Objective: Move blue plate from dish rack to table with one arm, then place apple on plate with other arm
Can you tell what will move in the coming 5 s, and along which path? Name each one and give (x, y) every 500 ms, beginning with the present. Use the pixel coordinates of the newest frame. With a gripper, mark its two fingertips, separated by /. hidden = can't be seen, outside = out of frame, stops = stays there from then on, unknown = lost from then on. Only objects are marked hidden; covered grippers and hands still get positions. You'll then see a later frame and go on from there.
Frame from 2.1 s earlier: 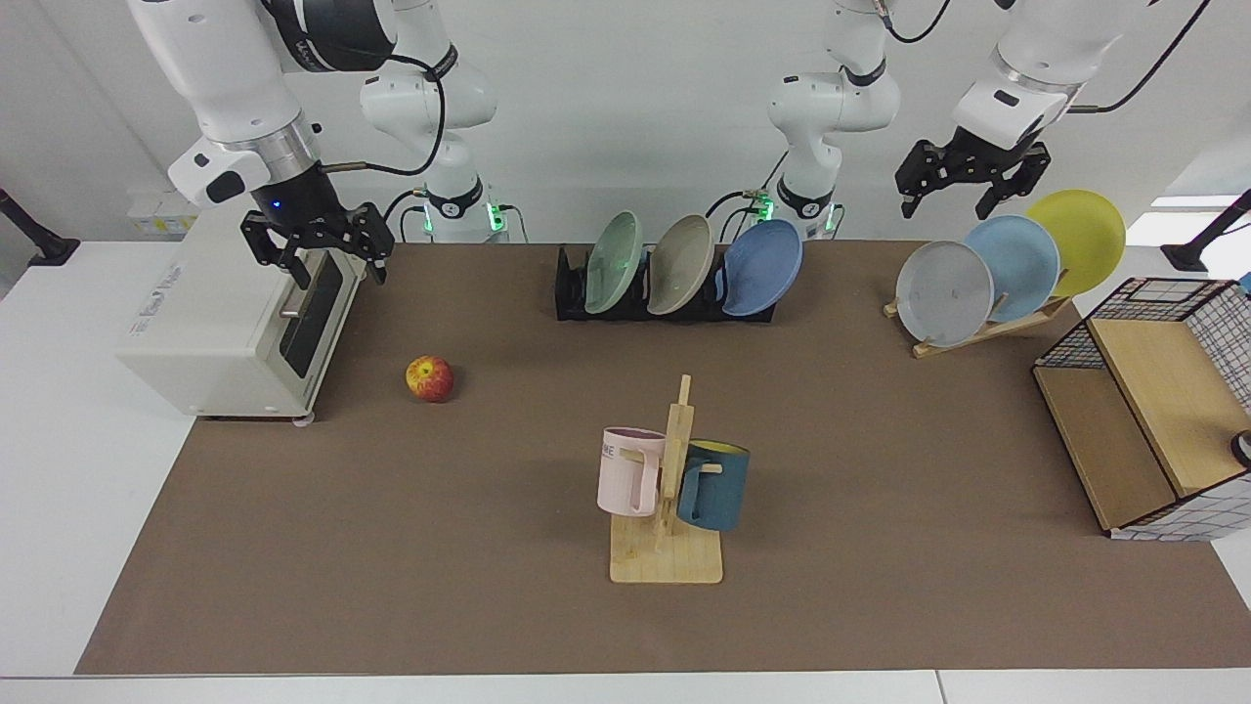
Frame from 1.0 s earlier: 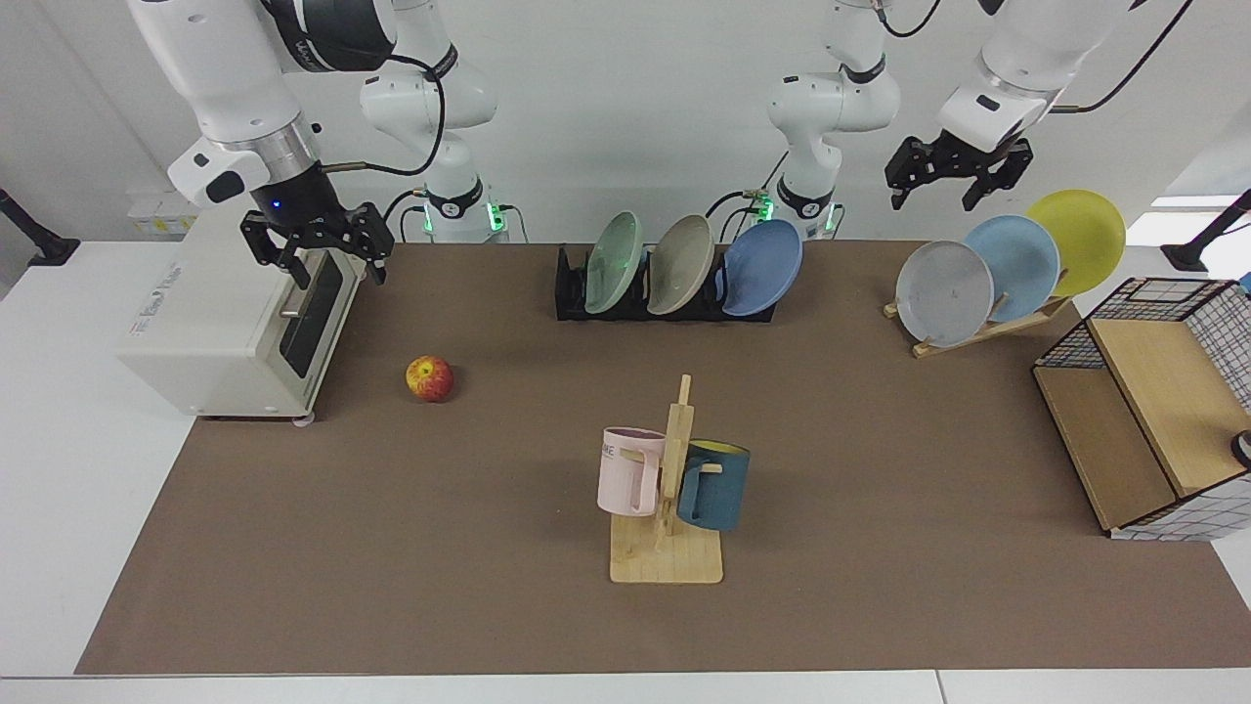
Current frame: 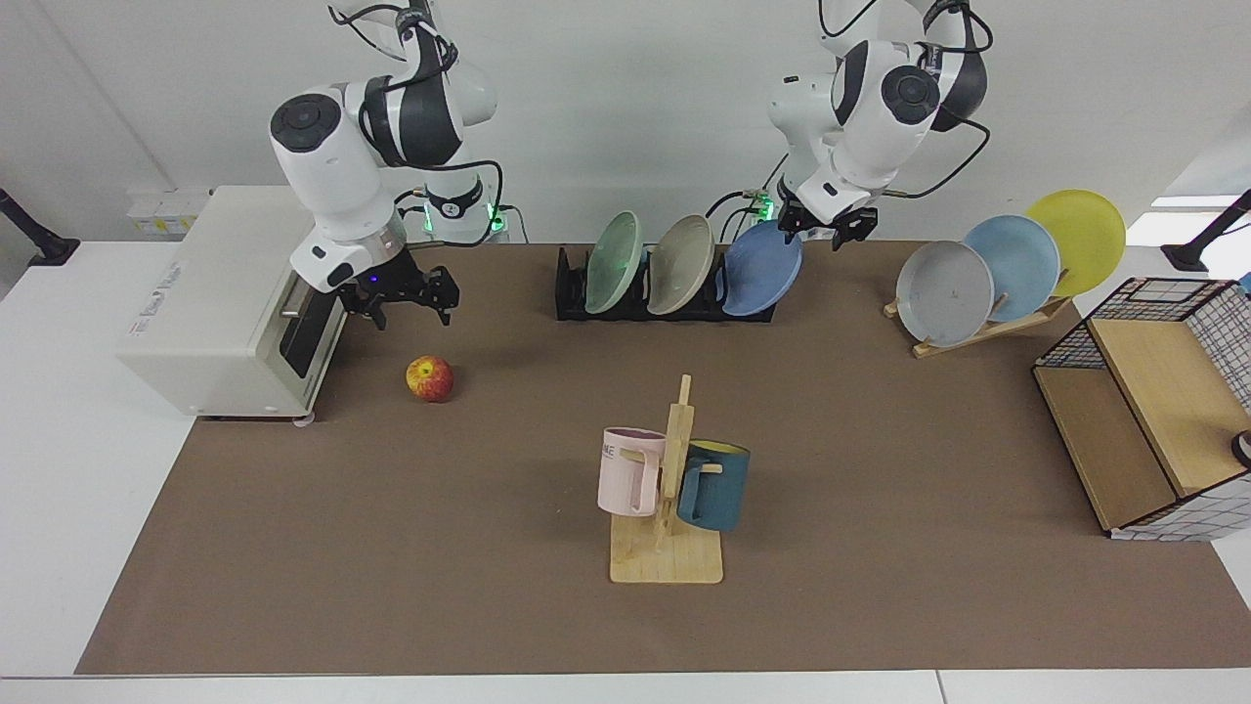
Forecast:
blue plate: (760, 268) (760, 268) (761, 262) (775, 244) (797, 244) (775, 309) (706, 363) (665, 389) stops
red apple: (430, 377) (430, 377) (429, 378) (426, 380) (426, 381) (418, 360) (405, 331) (395, 314) (397, 311) (421, 308) (483, 311)
left gripper: (379, 329)/(448, 323) (391, 353)/(452, 349) (395, 374)/(453, 370) (398, 388)/(451, 386) (402, 389)/(451, 387) (394, 369)/(446, 368) (380, 340)/(434, 338) (370, 325)/(426, 323) (371, 323)/(428, 321) (396, 320)/(451, 318) (459, 321)/(513, 320)
right gripper: (788, 241)/(837, 248) (790, 246)/(807, 250) (793, 240)/(803, 244) (816, 223)/(825, 227) (853, 226)/(860, 232) (828, 294)/(832, 301) (756, 348)/(760, 356) (714, 372)/(718, 379) (705, 370)/(711, 382) (751, 343)/(769, 351) (820, 297)/(856, 303)

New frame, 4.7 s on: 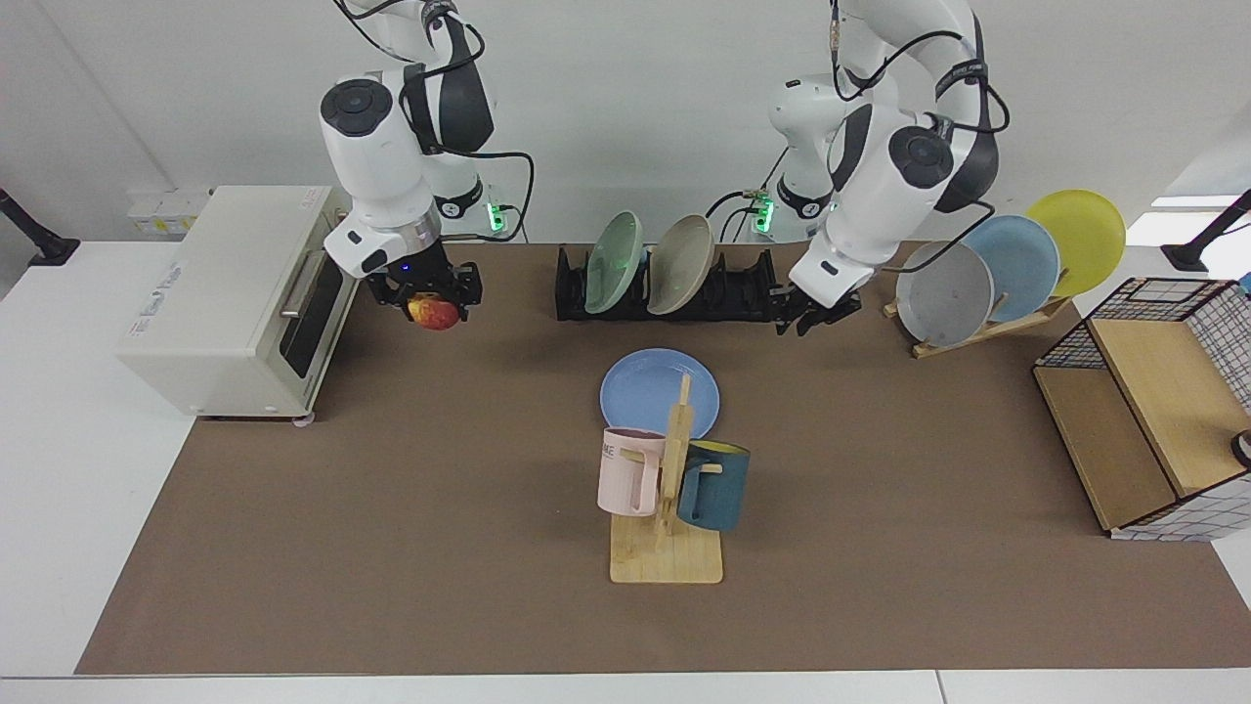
red apple: (434, 307) (513, 313) (583, 324) (633, 357) (657, 379) (664, 382) stops
left gripper: (409, 319)/(463, 317) (490, 323)/(543, 322) (558, 331)/(611, 334) (608, 363)/(659, 368) (634, 384)/(682, 390) (634, 381)/(686, 389) (610, 367)/(670, 375) (498, 352)/(566, 349) (387, 337)/(460, 327) (303, 311)/(380, 299) (299, 289)/(377, 279)
right gripper: (778, 329)/(801, 334) (846, 277)/(888, 283) (858, 244)/(927, 251) (879, 240)/(954, 246) (888, 237)/(962, 243) stops

